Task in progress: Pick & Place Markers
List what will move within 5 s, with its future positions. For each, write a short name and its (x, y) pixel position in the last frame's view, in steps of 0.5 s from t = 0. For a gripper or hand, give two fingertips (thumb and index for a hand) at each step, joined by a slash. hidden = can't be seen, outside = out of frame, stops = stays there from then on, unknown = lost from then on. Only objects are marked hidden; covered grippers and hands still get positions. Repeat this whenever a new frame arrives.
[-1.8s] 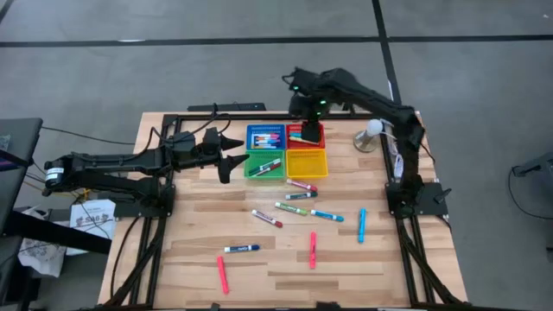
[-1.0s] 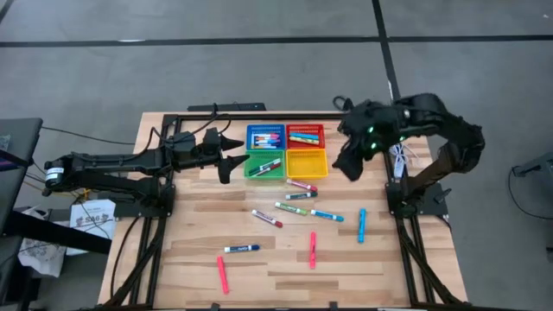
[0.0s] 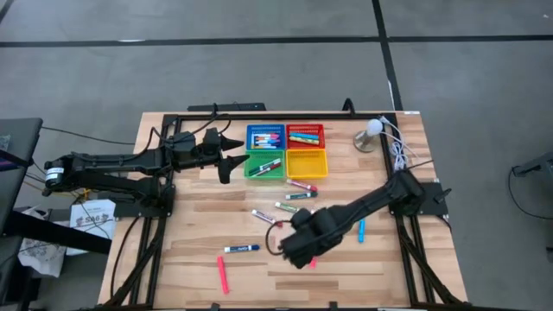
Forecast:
robot's right gripper: (311, 246)/(319, 238) (304, 252)/(312, 246) (309, 256)/(315, 253) (316, 245)/(322, 242) (317, 250)/(323, 247) (310, 247)/(316, 244) stops

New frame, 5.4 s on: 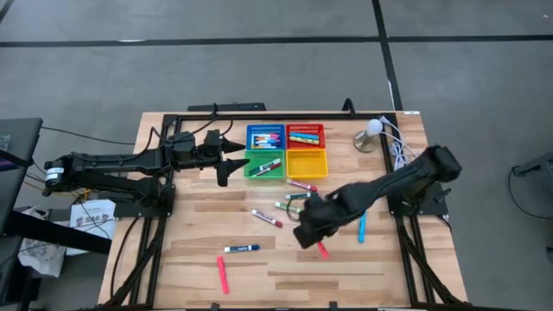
pink highlighter: (317, 240) (317, 181) (316, 146) (311, 123) (308, 128) (306, 134) (304, 142) stops
robot's right gripper: (313, 239)/(316, 237) (313, 181)/(316, 179) (317, 140)/(319, 138) (305, 123)/(305, 120) (303, 135)/(302, 132) (301, 140)/(301, 138) (301, 141)/(300, 136) (306, 132)/(306, 125) (326, 153)/(330, 147) (331, 185)/(339, 180) (344, 206)/(355, 202)

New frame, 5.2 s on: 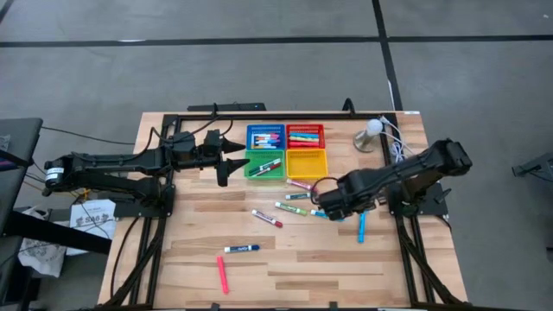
blue highlighter: (362, 225) (362, 225) (362, 225) (362, 225) (362, 225) (362, 225) (359, 224) (349, 215) (333, 183) (326, 140) (317, 116)
robot's right gripper: (352, 211)/(362, 208) (362, 216)/(368, 215) (363, 219)/(369, 218) (361, 221)/(367, 221) (359, 222)/(364, 222) (359, 221)/(365, 221) (359, 220)/(362, 220) (348, 214)/(351, 214) (325, 180)/(328, 179) (323, 134)/(325, 132) (312, 115)/(314, 112)

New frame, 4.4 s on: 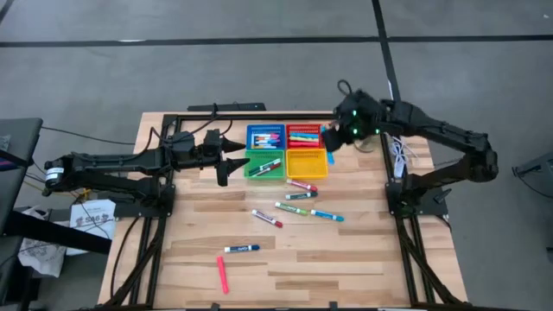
blue highlighter: (327, 145) (319, 119) (308, 108) (302, 123) (302, 134) (303, 134) (304, 135) (306, 137) stops
human hand: outside outside (342, 307)/(340, 295) (328, 306)/(327, 296) (323, 306)/(325, 297) (323, 305)/(324, 295) (324, 305)/(325, 296) (325, 306)/(326, 297) (322, 307)/(324, 297) (321, 307)/(323, 294) (327, 309)/(329, 303)
robot's right gripper: (323, 142)/(326, 141) (315, 116)/(317, 114) (303, 109)/(304, 106) (298, 125)/(299, 122) (299, 135)/(299, 132) (299, 136)/(299, 133) (300, 139)/(300, 135) (303, 140)/(303, 136) (301, 143)/(301, 139) (305, 139)/(304, 130) (305, 134)/(307, 123)

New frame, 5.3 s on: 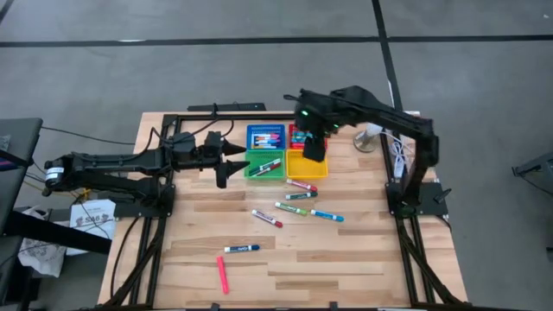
robot's left gripper: (248, 150)/(250, 162) (250, 160)/(250, 173) (251, 165)/(250, 177) (249, 191)/(246, 206) (241, 237)/(242, 251) (220, 275)/(233, 280) (218, 277)/(233, 277) (216, 270)/(231, 270) (212, 268)/(226, 268) stops
robot's right gripper: (308, 143)/(311, 131) (324, 160)/(327, 146) (330, 169)/(334, 157) (339, 182)/(340, 171) (354, 183)/(352, 173) (358, 187)/(355, 176) stops

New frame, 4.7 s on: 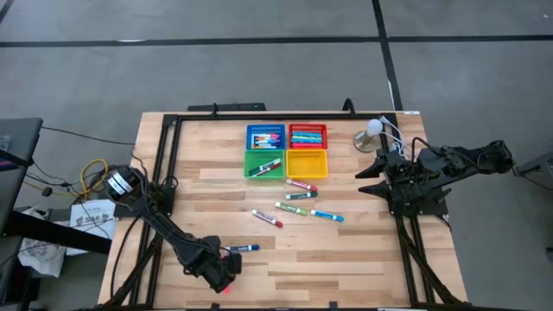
pink highlighter: (223, 275) (223, 275) (221, 274) (226, 260) (256, 206) (272, 170) (274, 158) (274, 155) (274, 155) (274, 154) (277, 152)
robot's left gripper: (212, 269)/(227, 268) (213, 271)/(223, 271) (216, 271)/(220, 271) (226, 261)/(230, 261) (256, 204)/(259, 205) (276, 160)/(278, 161) (276, 155)/(278, 155) (275, 152)/(277, 153) stops
robot's right gripper: (358, 190)/(355, 178) (358, 190)/(355, 178) (358, 190)/(355, 178) (358, 190)/(355, 178) (343, 186)/(342, 175) (312, 181)/(314, 172) (289, 167)/(291, 159) (272, 166)/(274, 158) (265, 161)/(268, 154) (267, 159)/(267, 157) (268, 157)/(268, 156)

